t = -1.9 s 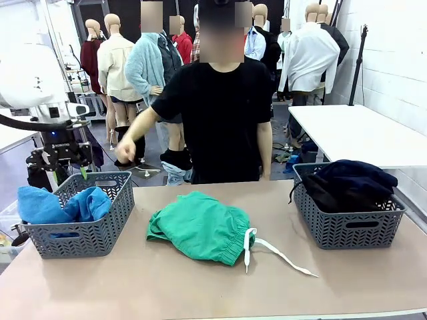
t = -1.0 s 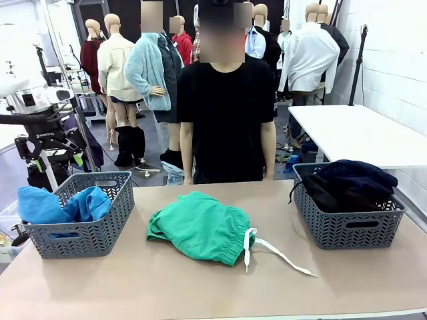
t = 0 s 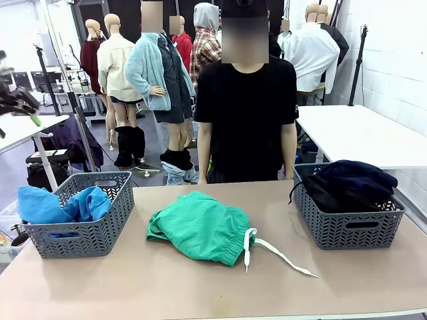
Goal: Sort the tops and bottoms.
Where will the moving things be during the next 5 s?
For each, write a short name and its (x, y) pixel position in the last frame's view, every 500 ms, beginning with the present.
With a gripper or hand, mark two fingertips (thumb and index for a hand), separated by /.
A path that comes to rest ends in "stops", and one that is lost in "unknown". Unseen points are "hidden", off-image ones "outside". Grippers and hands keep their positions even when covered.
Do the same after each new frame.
green shorts with white drawstring: (201, 227) (201, 227) (201, 227) (201, 227) (201, 227) (201, 227) (201, 227) (201, 227) (201, 227) (202, 226) (216, 210)
hand on the left: (206, 188)/(202, 194) (204, 189)/(199, 195) (195, 189)/(192, 195) (191, 189)/(187, 195) stops
hand on the right: (284, 182)/(288, 189) (281, 182)/(284, 189) (270, 183)/(273, 190) (265, 183)/(268, 190) stops
robot's left gripper: (41, 127)/(8, 137) (18, 134)/outside stops
robot's right gripper: outside (368, 44)/(337, 45) (310, 72)/(283, 76) (322, 60)/(294, 64) (250, 140)/(230, 144) (232, 176)/(214, 180) (229, 206)/(211, 210) (224, 212)/(208, 218) (221, 217)/(210, 221) (217, 218)/(214, 219) (220, 201)/(220, 201)

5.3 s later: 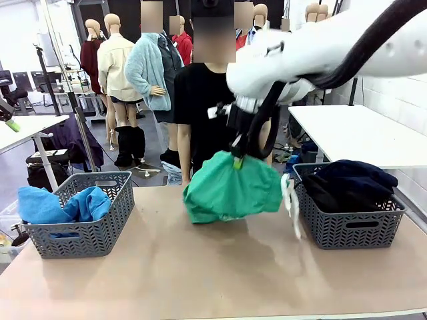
green shorts with white drawstring: (234, 188) (254, 146) (257, 138) (260, 133) (260, 133) (260, 133) (260, 133) (260, 133) (261, 131) (310, 99) (360, 116)
hand on the left: (189, 189)/(185, 195) (189, 189)/(186, 195) (189, 189)/(185, 195) (188, 189)/(184, 195) (186, 189)/(183, 195) (180, 189)/(176, 195) (175, 190)/(171, 196) (175, 191)/(171, 197) (180, 191)/(176, 197) stops
hand on the right: (263, 183)/(266, 190) (262, 183)/(265, 189) (255, 180)/(260, 186) (272, 152)/(278, 160) (308, 131)/(317, 146) (317, 134)/(327, 151) (314, 133)/(325, 150) (314, 131)/(324, 148) (316, 132)/(326, 149) (317, 133)/(328, 151) (314, 127)/(325, 143)
robot's right gripper: (237, 167)/(237, 168) (253, 119)/(253, 119) (258, 100)/(258, 100) (258, 103)/(258, 104) (258, 103)/(258, 104) (258, 103)/(258, 104) (258, 103)/(258, 104) (258, 103)/(258, 104) (261, 101)/(260, 101) (314, 70)/(314, 70) (367, 85)/(367, 86)

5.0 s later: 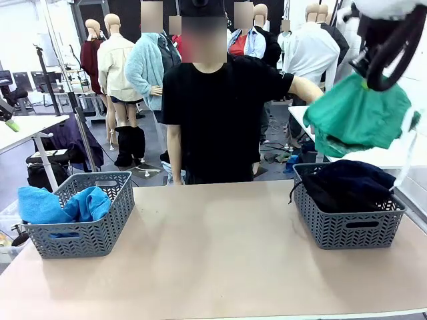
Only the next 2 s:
green shorts with white drawstring: (360, 116) (360, 137) (361, 154) (365, 170) (366, 174)
hand on the right: (314, 127)/(325, 143) (313, 126)/(323, 140) (312, 124)/(322, 138) (285, 151)/(288, 158) (262, 178)/(265, 184)
robot's right gripper: (367, 85)/(367, 86) (376, 120)/(375, 120) (377, 120)/(363, 124) (389, 91)/(360, 100) (388, 73)/(356, 82)

